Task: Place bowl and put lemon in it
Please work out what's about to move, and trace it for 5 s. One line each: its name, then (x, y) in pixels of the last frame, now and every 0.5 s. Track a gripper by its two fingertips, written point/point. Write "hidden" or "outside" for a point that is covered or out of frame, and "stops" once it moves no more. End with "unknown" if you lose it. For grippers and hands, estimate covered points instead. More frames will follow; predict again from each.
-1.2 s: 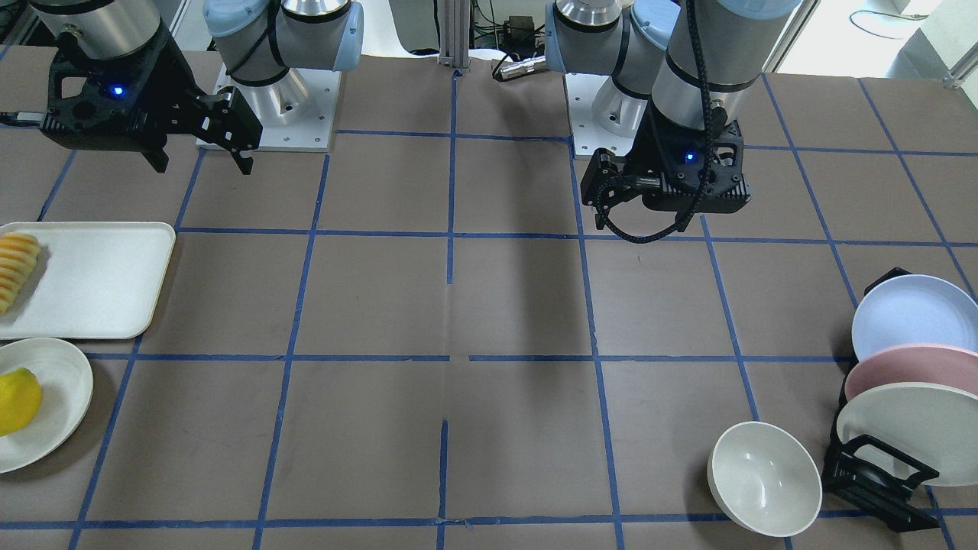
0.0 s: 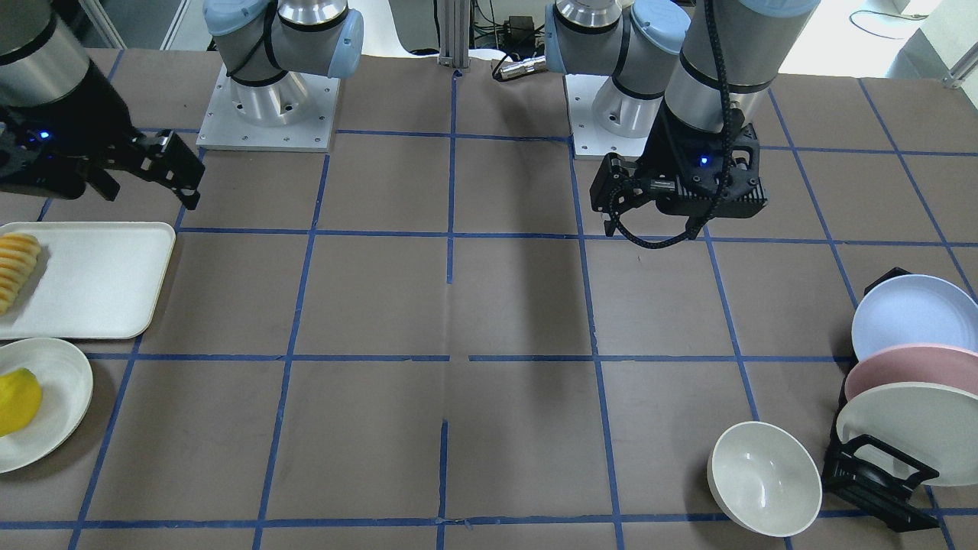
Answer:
white bowl: (764, 478) (764, 478) (764, 478) (764, 478) (762, 478) (756, 478) (751, 478) (746, 464) (657, 431) (552, 395) (510, 379)
yellow lemon: (14, 402) (14, 402) (14, 402) (14, 402) (12, 400) (7, 395) (2, 390) (0, 368) (55, 346) (119, 324) (169, 319)
robot's left gripper: (686, 237)/(612, 234) (779, 333)/(709, 329) (808, 443)/(752, 441) (823, 488)/(792, 486) (813, 490)/(786, 488) (799, 488)/(794, 488) (792, 484)/(792, 484) (789, 472)/(789, 472) (733, 434)/(733, 434) (602, 399)/(602, 399) (503, 389)/(503, 389)
robot's right gripper: (191, 203)/(116, 194) (91, 252)/(16, 239) (20, 325)/outside (14, 372)/outside (29, 396)/outside (28, 405)/outside (10, 393)/outside (4, 366)/outside (46, 341)/outside (149, 318)/(100, 317) (225, 309)/(178, 309)

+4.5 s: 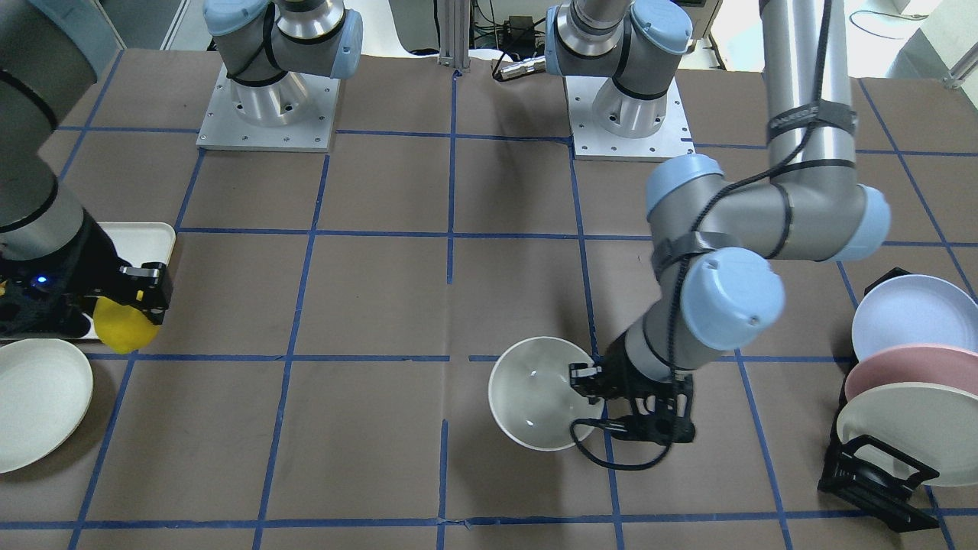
white bowl: (544, 393) (507, 378) (470, 363) (452, 355) stops
yellow lemon: (124, 322) (173, 319) (221, 316) (252, 317) (276, 323) (354, 340) (417, 346) (447, 347) (451, 355) (454, 363) (454, 364)
robot's left gripper: (590, 398)/(590, 398) (501, 387)/(501, 387) (495, 366)/(495, 366) (499, 361)/(492, 360) (553, 360)/(498, 359) (619, 286)/(552, 282) (642, 234)/(571, 230) (648, 231)/(577, 227) (657, 236)/(583, 230) stops
robot's right gripper: (158, 317)/(109, 316) (228, 309)/(181, 309) (268, 309)/(223, 308) (285, 310)/(240, 310) (297, 317)/(253, 317) (370, 337)/(329, 336) (444, 338)/(407, 335) (468, 341)/(433, 338) (472, 351)/(437, 348) (469, 348)/(410, 342) (362, 310)/(295, 299)

